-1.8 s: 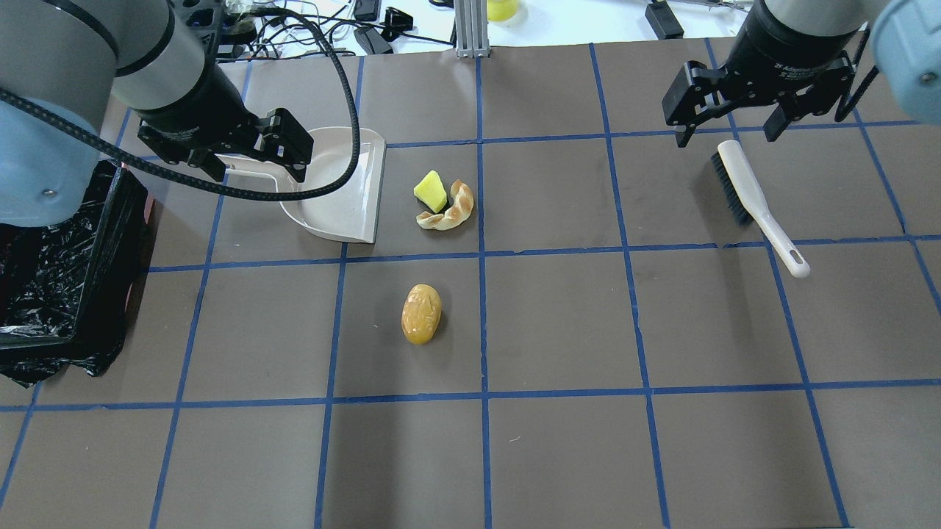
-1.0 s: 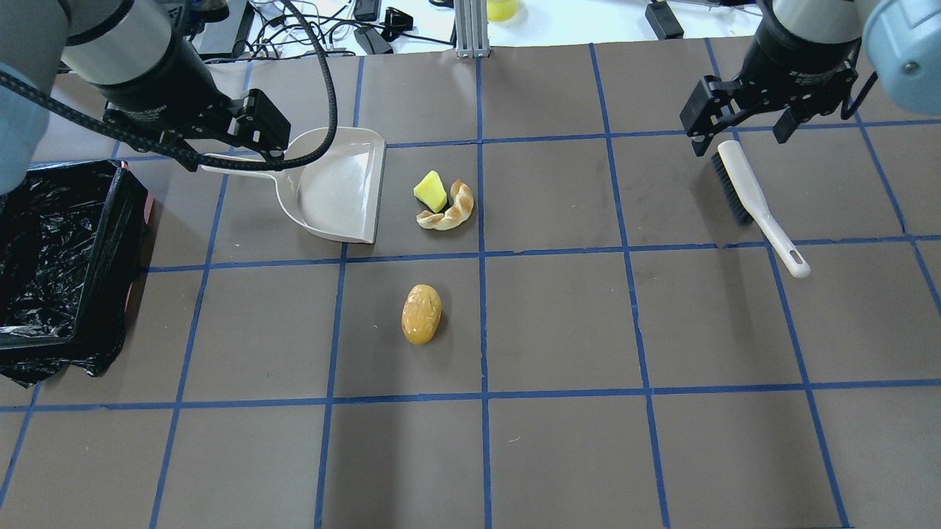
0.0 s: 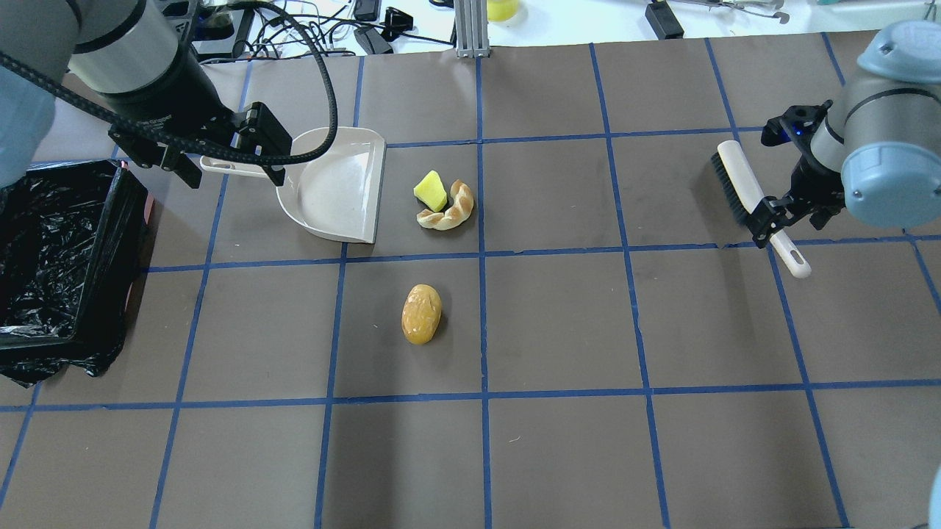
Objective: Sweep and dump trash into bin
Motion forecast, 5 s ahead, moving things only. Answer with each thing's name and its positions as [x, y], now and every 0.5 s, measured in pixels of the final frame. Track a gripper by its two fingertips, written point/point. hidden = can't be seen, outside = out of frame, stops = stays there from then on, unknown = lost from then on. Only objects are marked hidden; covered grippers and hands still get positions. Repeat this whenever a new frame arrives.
white hand brush with black bristles: [756, 203] [756, 203] [756, 203] [760, 194] [758, 172] [722, 143] [634, 142] [547, 168] [492, 186] [473, 191] [469, 191]
robot's left gripper: [204, 183]/[280, 180] [161, 164]/[236, 151] [174, 166]/[234, 129] [206, 180]/[243, 131] [201, 177]/[226, 130] [216, 177]/[235, 131] [230, 176]/[246, 133] [238, 182]/[251, 139] [237, 185]/[249, 144] [242, 176]/[247, 156] [226, 166]/[230, 151]
robot's right gripper: [760, 242]/[813, 226] [758, 263]/[807, 246] [772, 264]/[802, 255] [783, 255]/[798, 250] [790, 229]/[807, 225] [738, 192]/[755, 188] [641, 195]/[658, 192] [545, 224]/[562, 222] [492, 241]/[509, 241] [471, 243]/[487, 243] [465, 243]/[481, 243]

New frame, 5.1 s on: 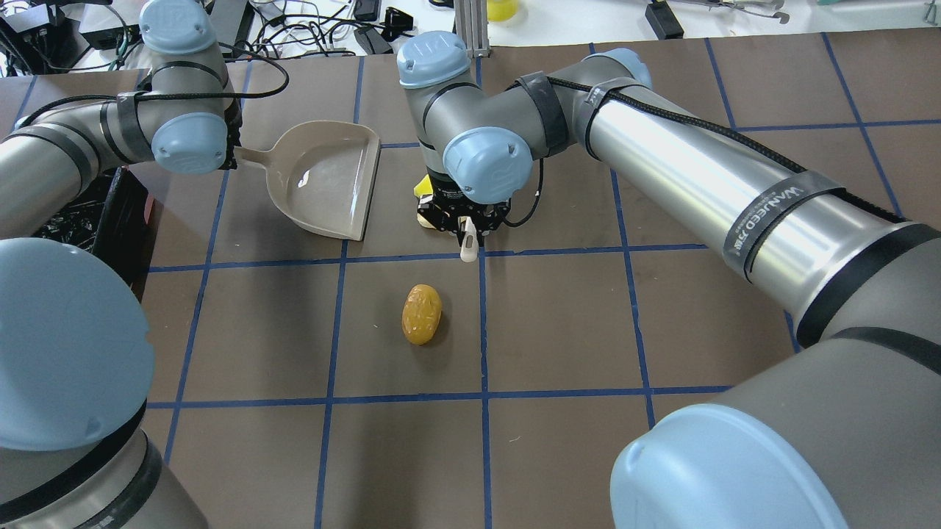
white hand brush with black bristles: [469, 191] [468, 191] [460, 195] [452, 196] [438, 197] [405, 195] [368, 192] [340, 188] [339, 184] [363, 223] [365, 255]
yellow sponge piece: [431, 190] [431, 190] [429, 190] [425, 190] hidden hidden hidden hidden [304, 207] [305, 205] hidden
croissant: [448, 209] [448, 209] hidden hidden [415, 217] [390, 225] [363, 234] [347, 240] [347, 240] hidden hidden
robot's right gripper: [465, 243]/[480, 243] [464, 243]/[480, 243] [453, 247]/[469, 248] [448, 246]/[463, 247] [432, 247]/[447, 248] [390, 244]/[405, 246] [347, 239]/[362, 243] [317, 235]/[332, 240] [312, 227]/[327, 231] [344, 264]/[360, 268] [329, 295]/[344, 300]

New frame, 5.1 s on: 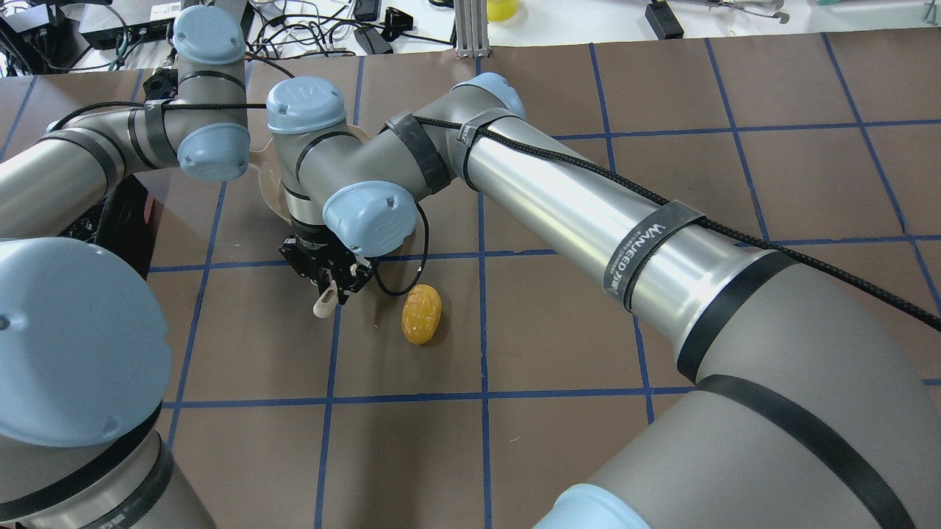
beige dustpan: [297, 178] [297, 178] [297, 178] [297, 178] [301, 180] [306, 182] [310, 184] [302, 200] [291, 228] [294, 248] [301, 261]
white hand brush with black bristles: [363, 259] [348, 247] [341, 218] [334, 189] [368, 228] [402, 269] [437, 310] [458, 335] [457, 361] [458, 379] [455, 391]
yellow sponge piece: hidden hidden hidden hidden hidden hidden [309, 203] [297, 220] [284, 246] [287, 266] [294, 279]
croissant: hidden hidden hidden [347, 237] [349, 238] [352, 239] [354, 241] [347, 258] [334, 286] [337, 308] hidden
robot's left gripper: [221, 167]/[226, 152] [222, 167]/[226, 152] [222, 168]/[226, 152] [222, 167]/[226, 152] [222, 166]/[226, 151] [230, 167]/[234, 151] [238, 175]/[242, 160] [224, 193]/[229, 178] [205, 222]/[210, 206] [206, 240]/[211, 224] [216, 258]/[221, 241]
robot's right gripper: [325, 297]/[340, 302] [307, 281]/[322, 286] [296, 246]/[311, 252] [307, 229]/[321, 235] [338, 248]/[354, 252] [381, 312]/[398, 316] [416, 354]/[435, 357] [441, 387]/[460, 389] [444, 423]/[463, 424] [442, 438]/[461, 440] [435, 452]/[453, 456]

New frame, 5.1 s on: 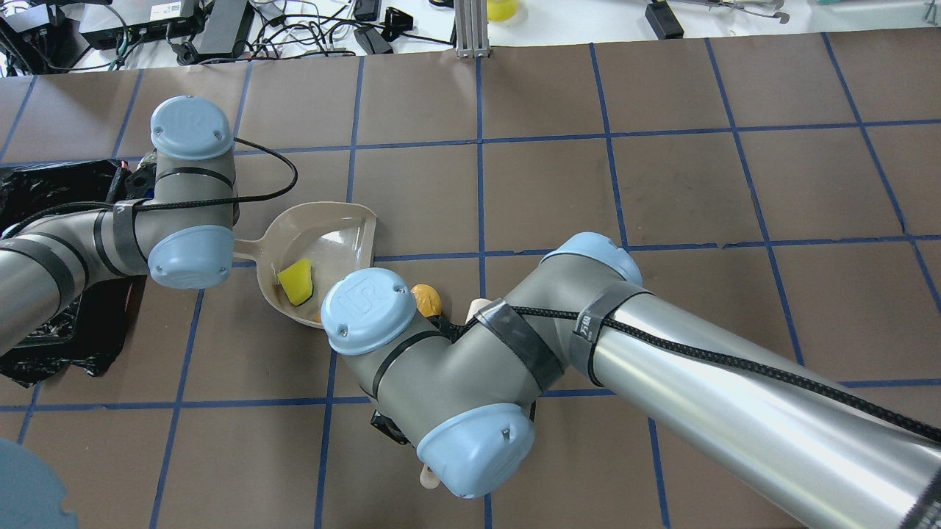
beige dustpan: [301, 263] [303, 262] [304, 261] [304, 260] [304, 260] [304, 260] [304, 260] [305, 260] [308, 252] [313, 235] [282, 201]
white hand brush with black bristles: [454, 392] [449, 394] [428, 378] [394, 344] [369, 318] [356, 301] [344, 284] [365, 254] [442, 206] [576, 150] [687, 147]
yellow sponge piece: [296, 281] [297, 279] [298, 279] hidden hidden hidden hidden [296, 276] [299, 270] [304, 254] [275, 219]
croissant: hidden hidden hidden hidden hidden hidden [353, 323] [353, 323] [355, 315] [363, 296] [335, 260]
golden potato: [422, 314] [422, 314] [416, 310] [390, 286] [372, 267] hidden hidden hidden [322, 243] [328, 226] [295, 190]
robot's left gripper: [217, 259]/[222, 242] [220, 258]/[224, 242] [221, 258]/[225, 241] [222, 257]/[226, 240] [222, 257]/[227, 240] [222, 257]/[227, 240] [223, 257]/[227, 240] [224, 256]/[228, 240] [224, 250]/[229, 233] [231, 238]/[235, 221] [200, 211]/[204, 194]
robot's right gripper: [434, 453]/[452, 457] [424, 454]/[441, 459] [398, 438]/[415, 444] [364, 397]/[379, 402] [341, 373]/[356, 378] [323, 355]/[338, 360] [321, 342]/[338, 344] [351, 311]/[368, 313] [434, 261]/[451, 261] [575, 209]/[593, 208] [703, 201]/[720, 200]

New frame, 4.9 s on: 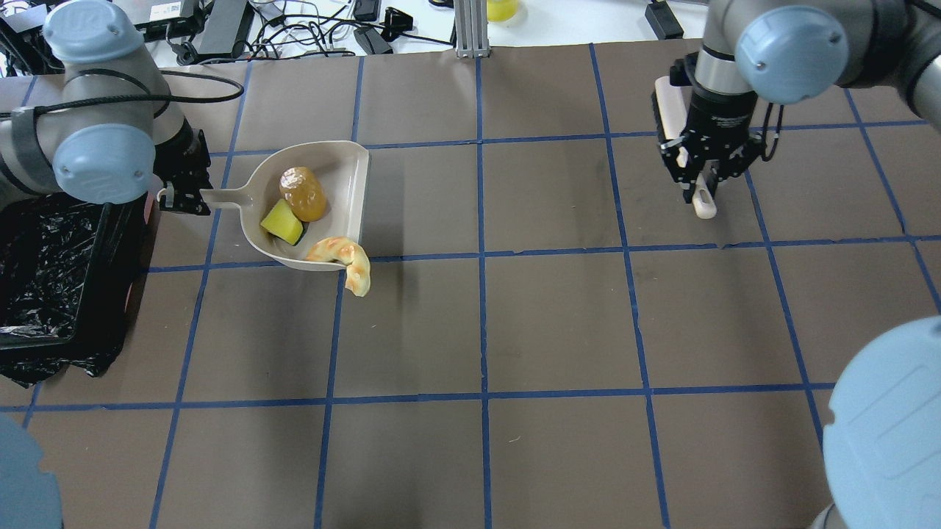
beige dustpan: [290, 204] [231, 179] [129, 186] [51, 202] [19, 214] [14, 216] [11, 216] [11, 210] [13, 200] [15, 190] [12, 172]
white hand brush with black bristles: [681, 145] [736, 156] [754, 175] [761, 184] stops
yellow sponge piece: [282, 222] [222, 195] [119, 197] [36, 211] [2, 223] hidden hidden hidden hidden [0, 195] hidden
croissant: [343, 263] [278, 242] [163, 257] [58, 281] [7, 297] hidden hidden hidden hidden [47, 322] [47, 322]
golden potato: [303, 194] [240, 165] [140, 165] [53, 175] [12, 185] hidden hidden hidden hidden [51, 273] [77, 258]
robot's left gripper: [206, 215]/[210, 198] [143, 189]/[148, 172] [38, 182]/[48, 164] outside outside outside outside outside outside outside outside
robot's right gripper: [688, 200]/[705, 198] [755, 214]/[771, 212] [773, 230]/[789, 228] [779, 239]/[795, 237] [779, 238]/[795, 236] [770, 234]/[802, 230] [770, 206]/[824, 198] [779, 164]/[847, 154] [715, 144]/[795, 138] [668, 136]/[754, 134] [664, 148]/[751, 145]

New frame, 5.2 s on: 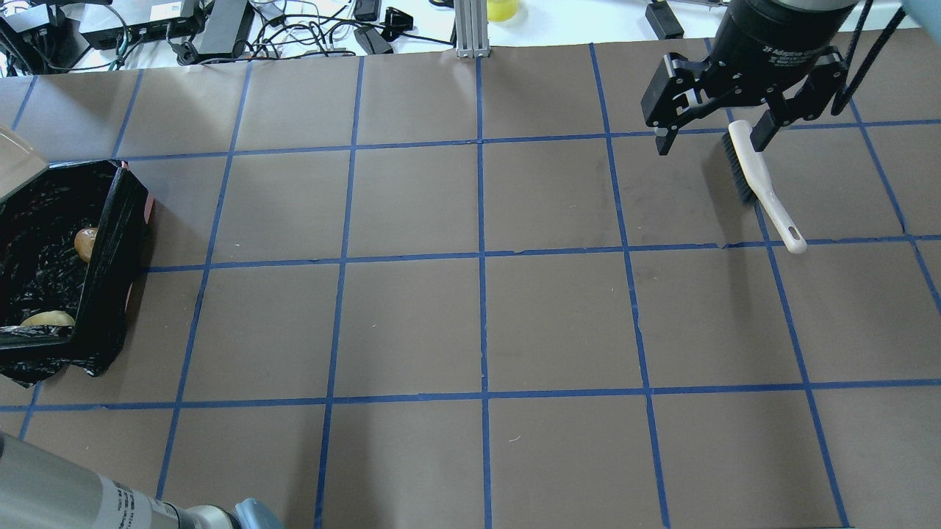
beige dustpan: [9, 163] [7, 155] [5, 148] [4, 140] [7, 137] [11, 140] [14, 141] [10, 139] [6, 144] stops
yellow sponge piece: hidden hidden hidden hidden [2, 162] [4, 166] [8, 164] [3, 162] [10, 174] [20, 189] [56, 228]
golden potato: [93, 248] [88, 255] [84, 261] stops

